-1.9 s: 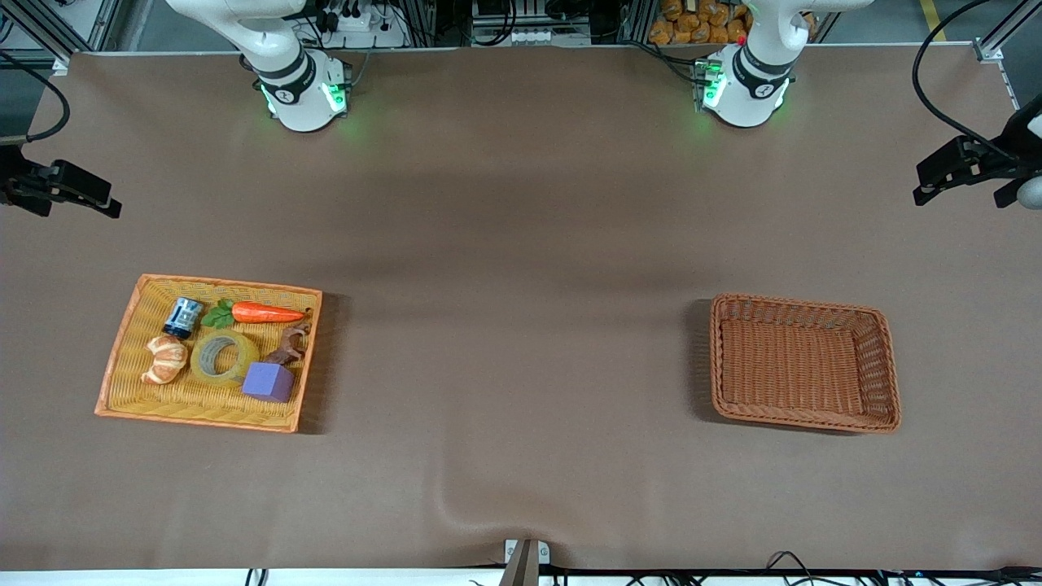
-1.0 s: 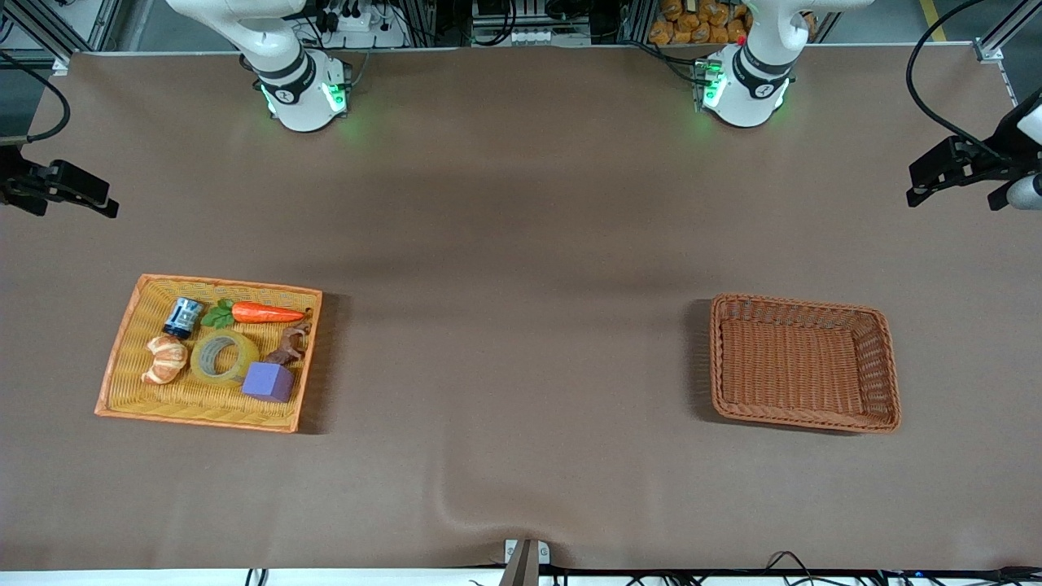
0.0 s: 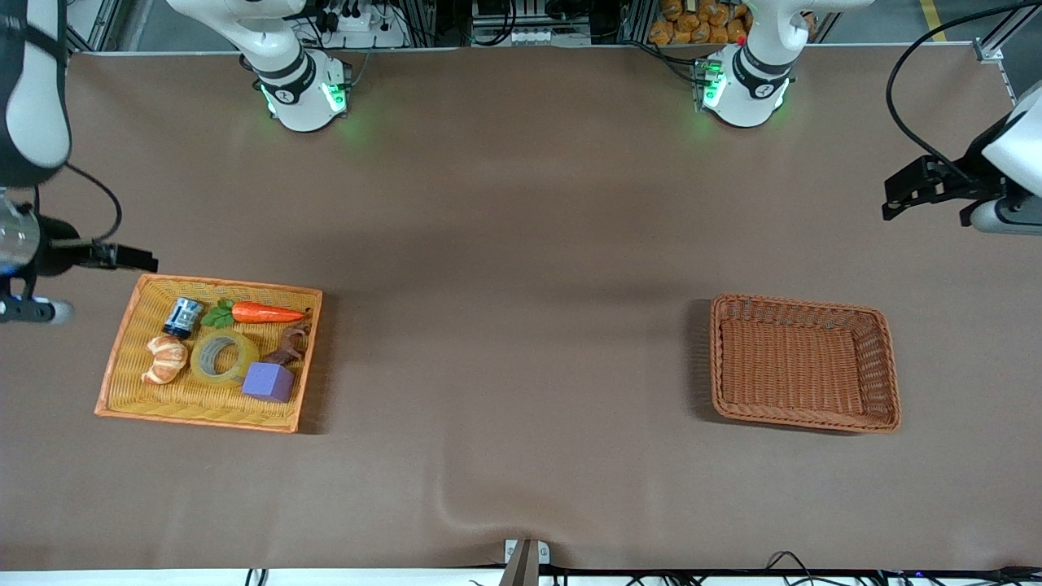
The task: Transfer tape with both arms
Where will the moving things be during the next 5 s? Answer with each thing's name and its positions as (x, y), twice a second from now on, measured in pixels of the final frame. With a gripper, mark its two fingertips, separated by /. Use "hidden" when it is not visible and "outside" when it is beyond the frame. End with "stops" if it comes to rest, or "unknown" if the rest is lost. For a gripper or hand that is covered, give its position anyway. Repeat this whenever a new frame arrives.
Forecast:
yellow tape roll: (225, 356) (225, 356) (225, 356) (225, 356) (225, 357) (206, 361) (219, 356) (317, 346) (424, 316) (489, 305) (517, 311)
robot's left gripper: (886, 216)/(958, 220) (863, 229)/(932, 236) (846, 237)/(915, 245) (835, 239)/(902, 249) (770, 254)/(833, 268) (719, 273)/(779, 283) (690, 290)/(749, 295) (667, 300)/(724, 302) (682, 308)/(738, 308) (654, 313)/(707, 315) (647, 316)/(697, 317)
robot's right gripper: (97, 263)/(154, 267) (133, 339)/(181, 346) (171, 352)/(215, 356) (189, 348)/(231, 350) (205, 350)/(220, 351) (180, 363)/(191, 361) (181, 361)/(193, 359) (286, 354)/(298, 351) (393, 318)/(404, 316) (458, 304)/(469, 304) (493, 299)/(503, 301)

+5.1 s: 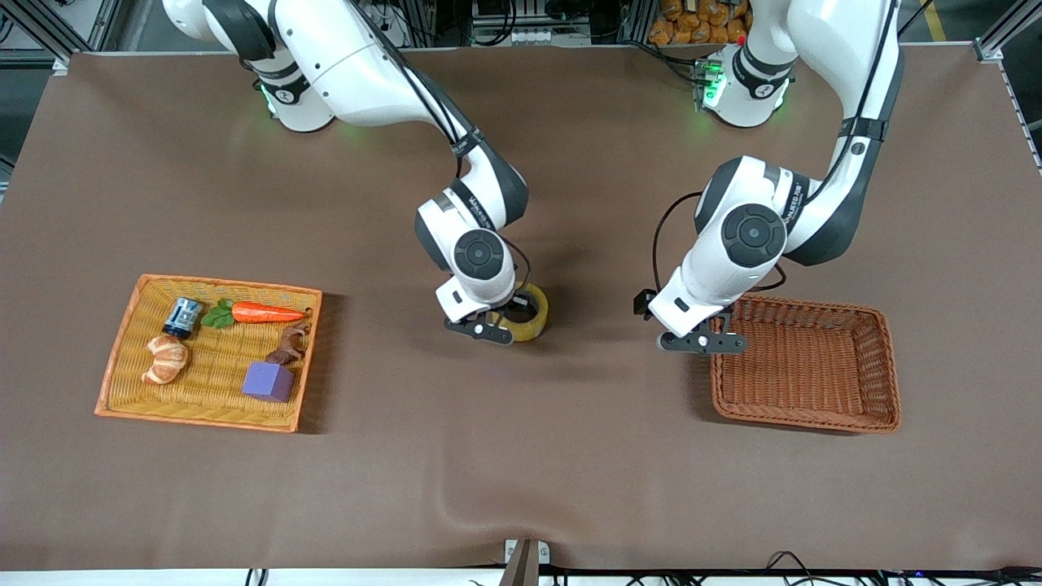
yellow tape roll: (519, 313) (519, 319) (519, 319) (519, 319) (518, 321) (517, 336) (567, 351) (680, 364) (768, 353) (777, 353) (791, 352)
robot's left gripper: (647, 316)/(696, 317) (615, 314)/(663, 313) (545, 319)/(589, 309) (514, 328)/(556, 317) (520, 327)/(550, 320) (529, 324)/(539, 322) (567, 352)/(577, 350) (707, 363)/(718, 363) (793, 358)/(804, 360) (802, 359)/(812, 362) (815, 367)/(843, 377)
robot's right gripper: (493, 303)/(503, 305) (476, 309)/(512, 319) (380, 341)/(429, 342) (218, 343)/(270, 336) (132, 269)/(191, 262) (61, 225)/(120, 226) (63, 215)/(124, 221) (52, 212)/(116, 218) (59, 207)/(123, 212) (78, 216)/(140, 218) (72, 216)/(134, 219)

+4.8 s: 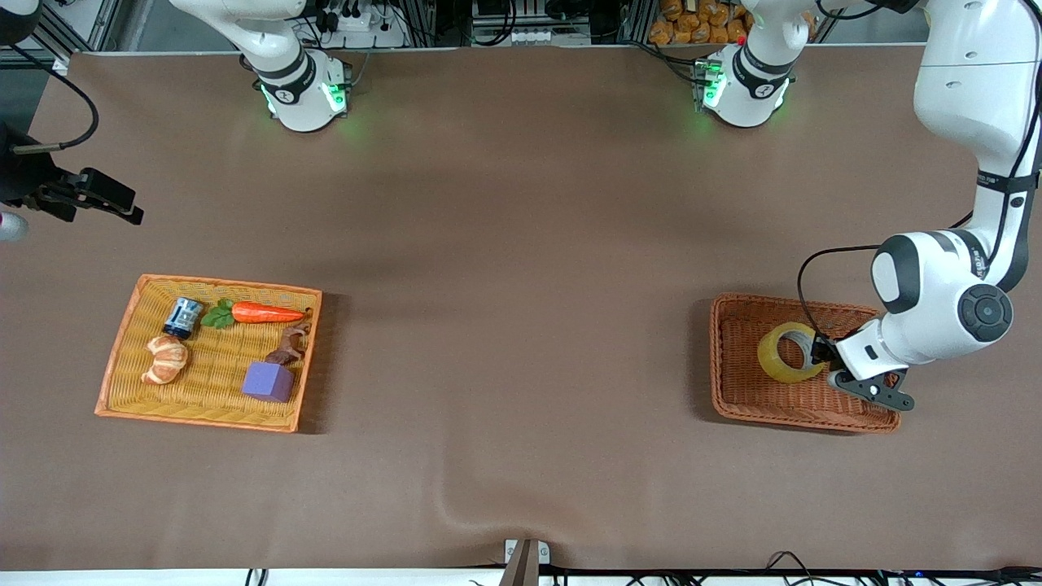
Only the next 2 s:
robot's left gripper: (816, 361)/(832, 367) (812, 346)/(866, 361) (862, 285)/(927, 293) (860, 251)/(927, 254) (871, 215)/(937, 212)

